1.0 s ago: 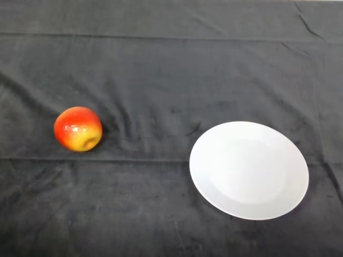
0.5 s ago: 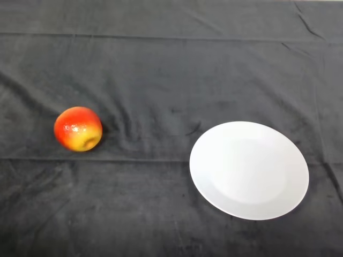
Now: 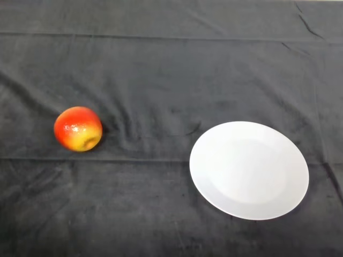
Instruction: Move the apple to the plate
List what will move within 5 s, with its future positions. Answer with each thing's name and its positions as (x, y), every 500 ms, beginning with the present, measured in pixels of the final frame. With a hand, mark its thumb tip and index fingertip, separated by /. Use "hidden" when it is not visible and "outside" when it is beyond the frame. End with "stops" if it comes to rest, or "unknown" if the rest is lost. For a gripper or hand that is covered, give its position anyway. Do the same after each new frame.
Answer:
red and yellow apple: (78, 129) (78, 129) (78, 129) (78, 129) (97, 135) (124, 137) (162, 118) (191, 126) (221, 149) (239, 171) (228, 167)
left robot hand: outside (2, 128)/(0, 80) (51, 139)/(0, 80) (95, 157)/(31, 87) (111, 155)/(98, 108) (135, 156)/(129, 112) (168, 142)/(172, 92) (193, 153)/(204, 101) (218, 176)/(240, 128) (230, 200)/(262, 131) (225, 200)/(250, 102)

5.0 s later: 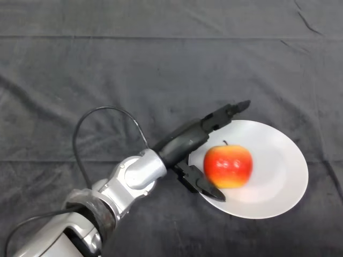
red and yellow apple: (228, 167) (226, 158) (237, 158) (215, 159) (235, 160) (220, 157) (219, 165) (219, 160) (229, 161) (221, 157) (228, 157)
left robot hand: (225, 200)/(250, 102) (193, 195)/(219, 87) (151, 182)/(155, 70) (109, 163)/(78, 54) (66, 146)/(3, 48) (30, 139)/(0, 56) outside outside outside outside outside

